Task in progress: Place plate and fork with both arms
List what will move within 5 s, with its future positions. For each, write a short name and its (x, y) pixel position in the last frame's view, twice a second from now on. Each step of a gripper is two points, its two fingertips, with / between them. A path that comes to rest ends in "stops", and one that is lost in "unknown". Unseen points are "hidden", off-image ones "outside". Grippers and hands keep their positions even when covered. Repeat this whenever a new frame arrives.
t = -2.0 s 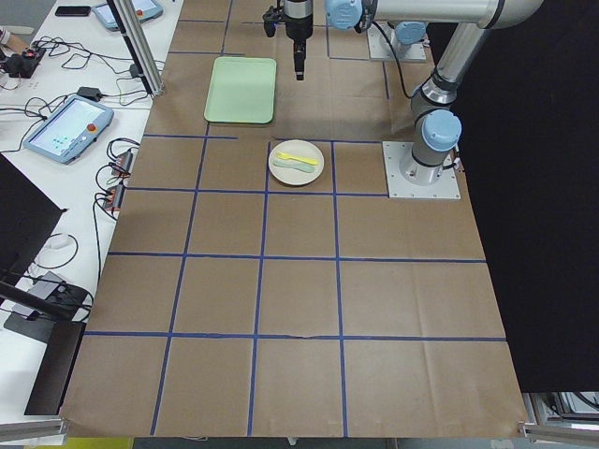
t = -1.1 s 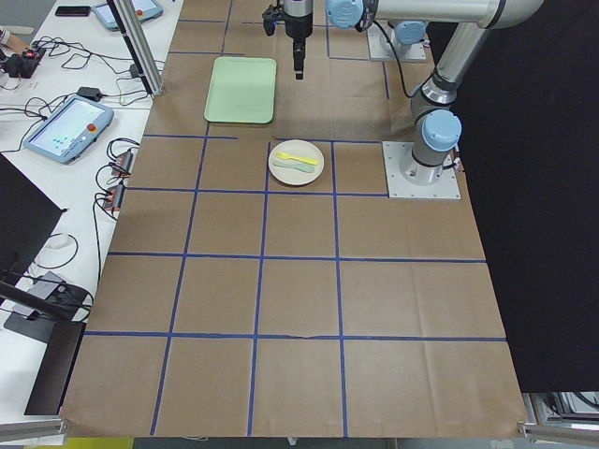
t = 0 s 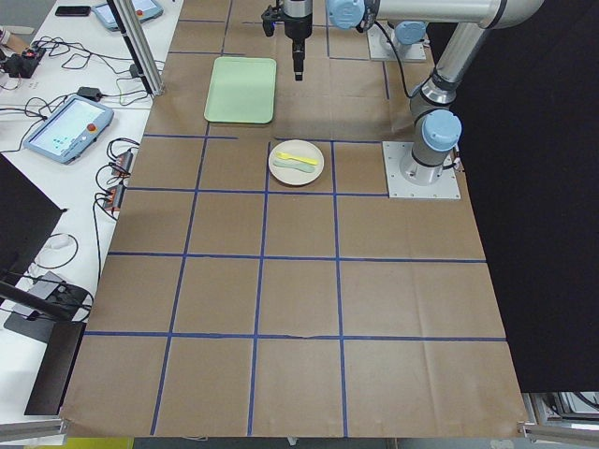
robot's left gripper: (299, 81)/(299, 63) (302, 78)/(302, 60) (304, 94)/(305, 75) (300, 134)/(302, 111) (294, 160)/(297, 137) (286, 183)/(289, 160) (288, 191)/(290, 171) (291, 192)/(293, 175) (293, 188)/(294, 179) stops

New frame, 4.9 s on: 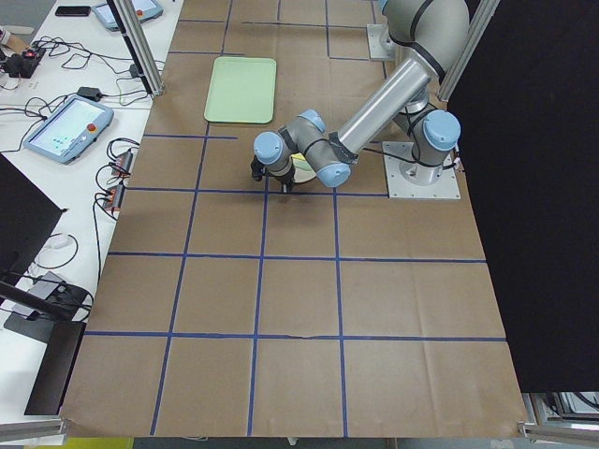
white round plate: (295, 160) (293, 158) (285, 146) (271, 123) (253, 99) (243, 87) stops
yellow plastic fork: (296, 155) (294, 153) (286, 141) (281, 132) hidden hidden hidden hidden hidden hidden hidden
pale green spoon: (294, 163) (292, 161) (284, 149) (279, 139) hidden hidden hidden hidden hidden hidden hidden
robot's left gripper: (293, 184)/(293, 181) (291, 181)/(291, 179) (285, 170)/(285, 169) (267, 142)/(267, 141) (245, 112)/(245, 111) (233, 107)/(234, 106) stops

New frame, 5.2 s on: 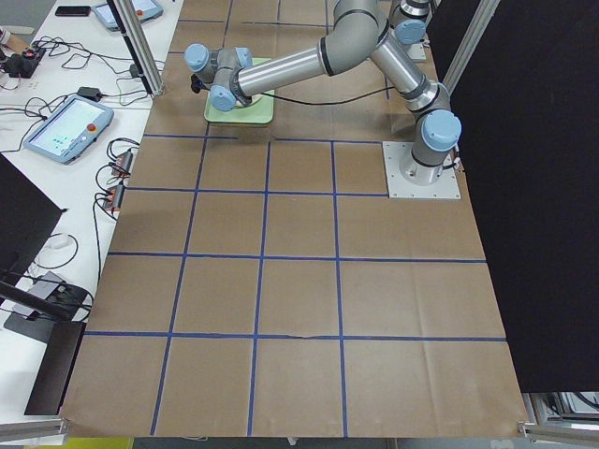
robot's left gripper: (234, 106)/(234, 105) (232, 107)/(233, 105) (228, 102)/(234, 86) (244, 79)/(251, 59) (282, 61)/(287, 41) (306, 61)/(312, 41) (307, 73)/(312, 53) (305, 76)/(310, 58) (303, 72)/(309, 54) stops
robot's right gripper: outside outside outside outside outside outside outside outside (247, 12)/outside (242, 50)/(245, 35) (241, 74)/(243, 59)

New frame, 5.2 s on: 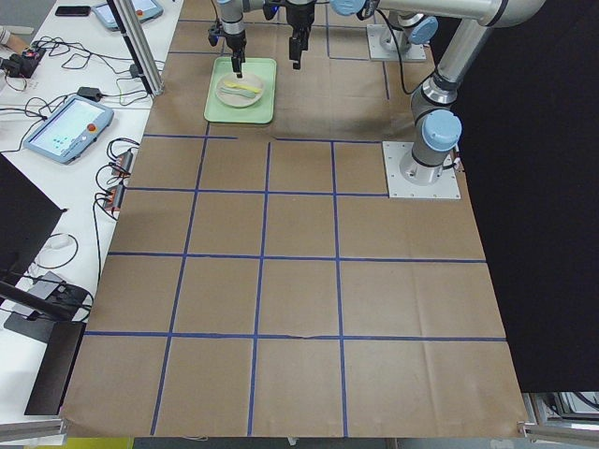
yellow plastic fork: (241, 87) (241, 87) (241, 87) (241, 87) (241, 87) (241, 87) (241, 87) (241, 86) (238, 83) (236, 72) (237, 58)
robot's right gripper: (240, 78)/(243, 64) (241, 83)/(243, 70) (242, 85)/(244, 75) (243, 87)/(245, 79) (244, 89)/(246, 82) (244, 90)/(246, 83) (245, 91)/(246, 85) (245, 90)/(246, 86) (244, 88)/(244, 85) (240, 79)/(241, 76) (241, 63)/(242, 60)

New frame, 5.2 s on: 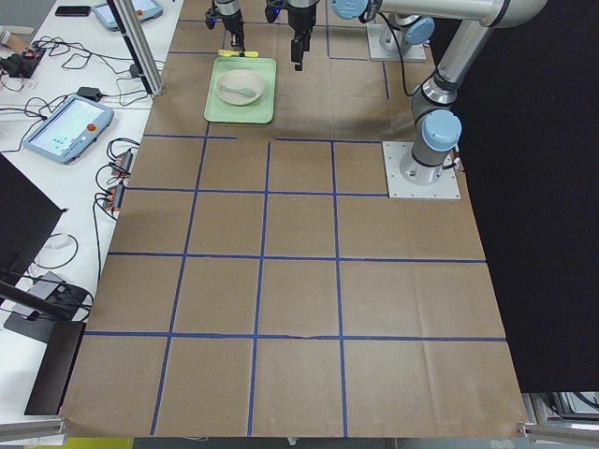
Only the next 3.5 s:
robot's right gripper: (243, 57)/(243, 54) (245, 55)/(246, 52) (244, 65)/(244, 62) (243, 64)/(244, 58) (250, 43)/(250, 30) (274, 10)/outside outside outside

